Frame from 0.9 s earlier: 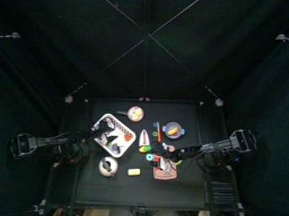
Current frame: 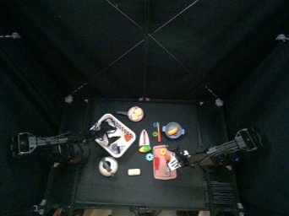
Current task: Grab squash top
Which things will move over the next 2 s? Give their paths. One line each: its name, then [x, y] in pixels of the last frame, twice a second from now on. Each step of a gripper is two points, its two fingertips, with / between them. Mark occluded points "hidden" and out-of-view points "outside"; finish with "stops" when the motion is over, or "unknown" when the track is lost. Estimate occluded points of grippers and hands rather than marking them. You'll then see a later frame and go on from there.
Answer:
white slotted spatula: [177, 161] [183, 162] [188, 163] stops
right gripper: [176, 165]/[174, 159] [183, 165]/[182, 159] [189, 165]/[187, 159] stops

